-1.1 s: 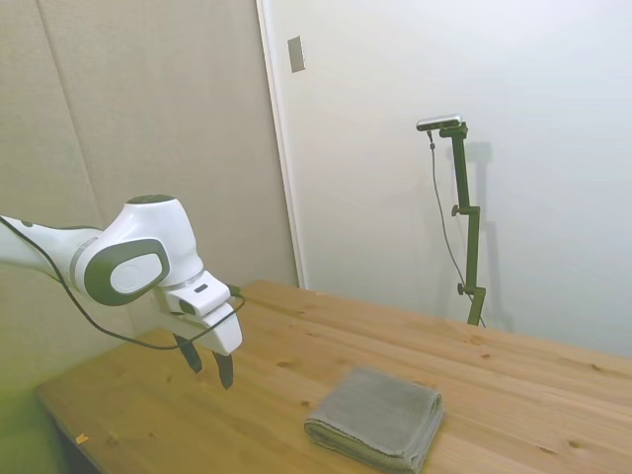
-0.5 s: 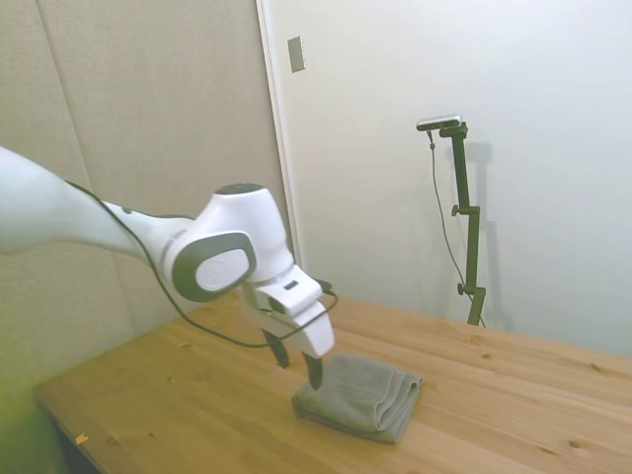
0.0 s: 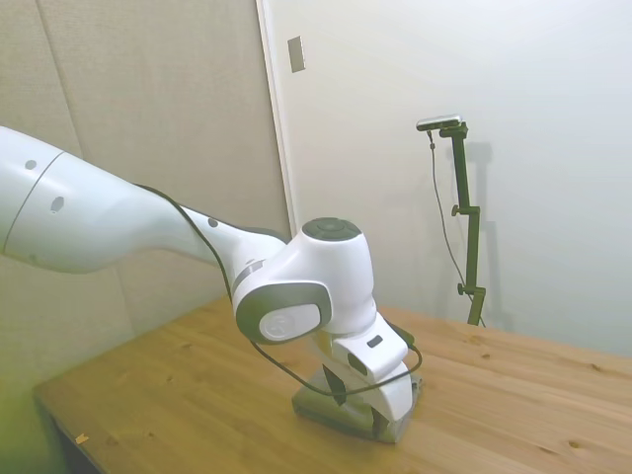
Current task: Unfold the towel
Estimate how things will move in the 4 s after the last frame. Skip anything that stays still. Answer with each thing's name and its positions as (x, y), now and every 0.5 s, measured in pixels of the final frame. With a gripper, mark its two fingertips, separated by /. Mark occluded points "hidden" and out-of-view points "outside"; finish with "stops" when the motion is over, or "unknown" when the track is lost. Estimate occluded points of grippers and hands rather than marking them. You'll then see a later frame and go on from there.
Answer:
gray towel: (357, 397) (357, 397) (357, 397) (356, 396) (354, 396) (354, 395) (346, 386) (330, 376) (323, 377)
gripper: (379, 434)/(345, 402) (382, 437)/(348, 401) (375, 433)/(341, 399) (371, 431)/(344, 402) (365, 424)/(349, 407) (352, 411)/(351, 410) (333, 363)/(333, 363) (271, 320)/(271, 320) (256, 339)/(256, 339)

